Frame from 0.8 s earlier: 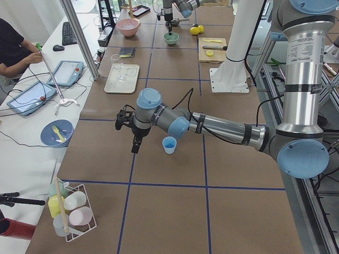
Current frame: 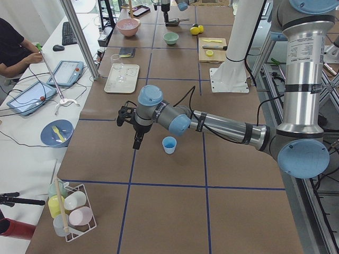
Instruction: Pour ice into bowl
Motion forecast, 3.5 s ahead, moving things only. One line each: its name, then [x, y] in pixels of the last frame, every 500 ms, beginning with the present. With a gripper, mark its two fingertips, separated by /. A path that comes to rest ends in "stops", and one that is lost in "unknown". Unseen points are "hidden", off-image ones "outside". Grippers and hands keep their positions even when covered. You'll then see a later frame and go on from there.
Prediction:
robot's left gripper: [137, 147]/[142, 132] [152, 157]/[157, 141] [164, 169]/[169, 152] [158, 172]/[163, 155] [156, 177]/[160, 160] [156, 184]/[160, 166] [153, 179]/[156, 161] [151, 176]/[154, 158]
robot's right gripper: [166, 26]/[165, 22] [164, 11]/[164, 7] [164, 8]/[164, 5] stops

